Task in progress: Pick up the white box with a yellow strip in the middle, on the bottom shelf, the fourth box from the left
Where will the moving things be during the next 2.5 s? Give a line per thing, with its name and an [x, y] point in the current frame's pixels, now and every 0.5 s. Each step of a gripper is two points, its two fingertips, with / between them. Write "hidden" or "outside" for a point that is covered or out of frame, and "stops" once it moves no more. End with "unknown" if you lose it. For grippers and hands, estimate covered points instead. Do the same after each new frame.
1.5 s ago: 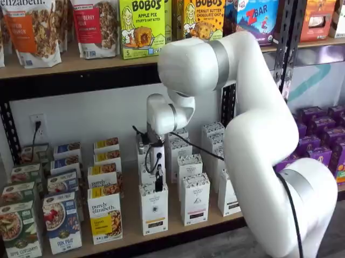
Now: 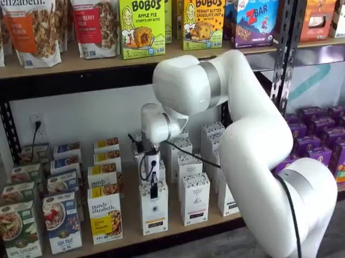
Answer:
gripper: [154, 195]/[150, 180] [156, 198]/[152, 183] [157, 200]/[153, 185] [157, 200]/[154, 189] [157, 201]/[153, 190] [156, 201]/[154, 193]

